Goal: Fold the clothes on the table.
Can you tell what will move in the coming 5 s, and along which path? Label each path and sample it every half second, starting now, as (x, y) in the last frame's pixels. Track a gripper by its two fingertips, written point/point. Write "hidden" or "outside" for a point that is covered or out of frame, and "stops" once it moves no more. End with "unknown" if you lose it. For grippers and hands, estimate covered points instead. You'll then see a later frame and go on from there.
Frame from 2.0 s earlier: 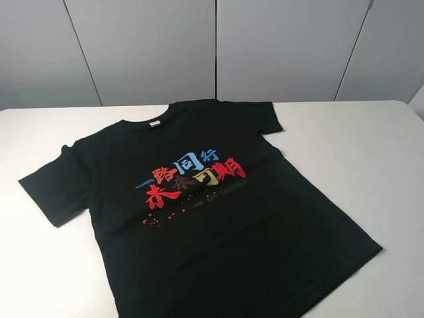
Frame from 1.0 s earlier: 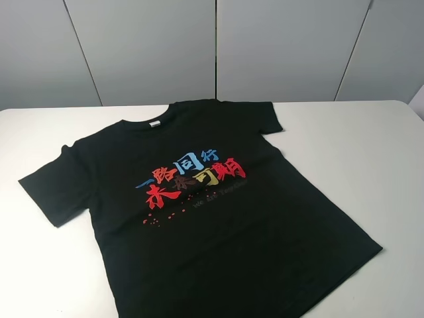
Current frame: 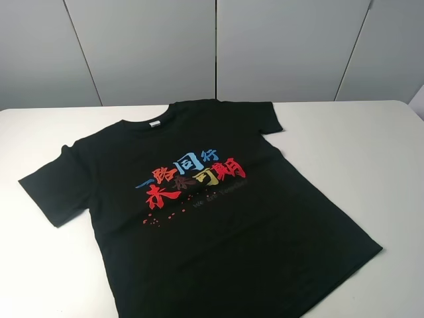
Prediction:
left gripper: outside outside outside (101, 195)/(94, 169) (111, 216)/(103, 186) (122, 237)/(111, 204) (125, 244)/(115, 211) stops
right gripper: outside outside (389, 54)/(390, 40) (315, 88)/(332, 48) (302, 114)/(309, 74) (288, 140)/(286, 100) (277, 159)/(267, 123) (271, 169)/(258, 134) (273, 174)/(259, 140) (275, 160)/(262, 133) (268, 156)/(257, 130)

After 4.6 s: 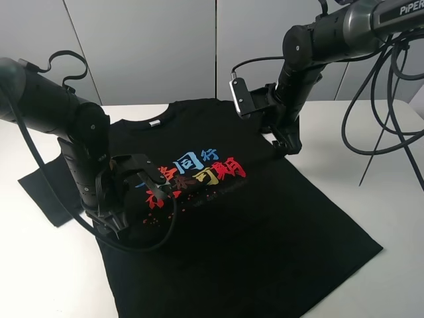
left gripper: (126, 245)/(115, 211) (126, 245)/(115, 211) (126, 245)/(115, 211) (126, 245)/(115, 211) (126, 245)/(115, 211) (126, 245)/(115, 211) (125, 244)/(116, 213) (125, 241)/(117, 215) (124, 238)/(118, 219) (123, 232)/(120, 225) (123, 231)/(121, 227)
right gripper: (276, 158)/(262, 131) (267, 156)/(256, 130) (259, 154)/(250, 128) (266, 161)/(255, 134) (278, 165)/(264, 138) (275, 169)/(263, 143) (273, 169)/(262, 145) (270, 167)/(262, 146) (266, 165)/(260, 150) (260, 162)/(258, 156) (255, 160)/(254, 156)

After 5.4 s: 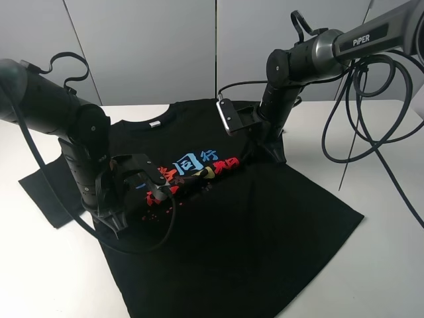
black printed T-shirt: (200, 208) (198, 206) (185, 189) (197, 149) (200, 124) (203, 122) (209, 100) (200, 132) (198, 178) (203, 192) (203, 195)
left gripper: (123, 231)/(121, 227) (126, 210)/(124, 206) (101, 162)/(100, 158) (78, 93)/(78, 89) (64, 57)/(65, 53) (67, 66)/(69, 62) (81, 58)/(82, 54) (86, 75)/(87, 71) (97, 125)/(98, 121) (108, 166)/(109, 162) (96, 183)/(97, 179)
right gripper: (245, 160)/(243, 156) (247, 146)/(245, 142) (264, 99)/(262, 95) (298, 58)/(296, 54) (322, 32)/(319, 28) (327, 43)/(325, 39) (330, 40)/(327, 36) (323, 95)/(320, 91) (320, 159)/(316, 156) (319, 177)/(316, 174) (312, 169)/(309, 166)

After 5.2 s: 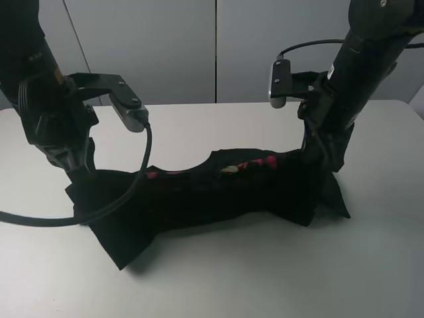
left gripper: (88, 185)/(89, 182) (97, 186)/(97, 180) (111, 187)/(109, 179) (91, 185)/(113, 172) (64, 196)/(112, 188) (78, 210)/(123, 204) (83, 214)/(127, 207) stops
right gripper: (309, 164)/(305, 160) (295, 157)/(292, 151) (280, 161)/(278, 151) (265, 158)/(287, 147) (280, 158)/(323, 150) (278, 162)/(320, 156) (277, 162)/(318, 158) (279, 163)/(318, 159) (287, 166)/(323, 164) (287, 167)/(321, 167) (284, 167)/(309, 168)

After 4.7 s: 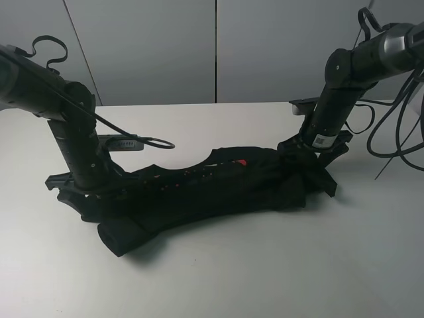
black printed T-shirt: (199, 193) (198, 192) (197, 192) (197, 192) (195, 187) (180, 191) (168, 196) (158, 200) (154, 200) (150, 201) (148, 201)
left gripper: (85, 215)/(129, 208) (85, 215)/(129, 208) (85, 215)/(129, 208) (85, 215)/(129, 208) (85, 215)/(129, 208) (85, 214)/(129, 207) (85, 214)/(129, 207) (87, 214)/(131, 207) (85, 214)/(129, 208) (83, 211)/(127, 204) (87, 195)/(130, 188)
right gripper: (285, 166)/(319, 167) (284, 168)/(303, 169) (282, 169)/(289, 170) (277, 164)/(283, 166) (266, 146)/(270, 149) (220, 142)/(224, 145) (181, 159)/(184, 163) (149, 170)/(152, 174) (138, 173)/(141, 176) (133, 174)/(136, 177) (131, 176)/(134, 178)

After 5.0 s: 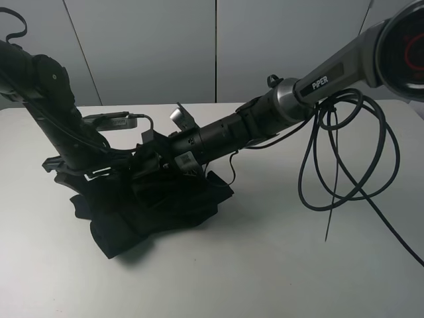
black printed T-shirt: (148, 201) (148, 201) (145, 202) (139, 203) (137, 200) (138, 199) (138, 200) (138, 200) (138, 200) (138, 202) (135, 202)
left gripper: (87, 195)/(130, 188) (87, 169)/(127, 164) (91, 144)/(129, 140) (93, 138)/(131, 133) stops
right gripper: (131, 176)/(134, 178) (131, 176)/(134, 178) (126, 174)/(128, 176) (100, 177)/(105, 172) (96, 172)/(94, 163) (160, 163)/(153, 156) (211, 193)/(205, 187) (201, 213)/(196, 208) (174, 214)/(170, 208) (163, 237)/(160, 230) (151, 225)/(147, 218)

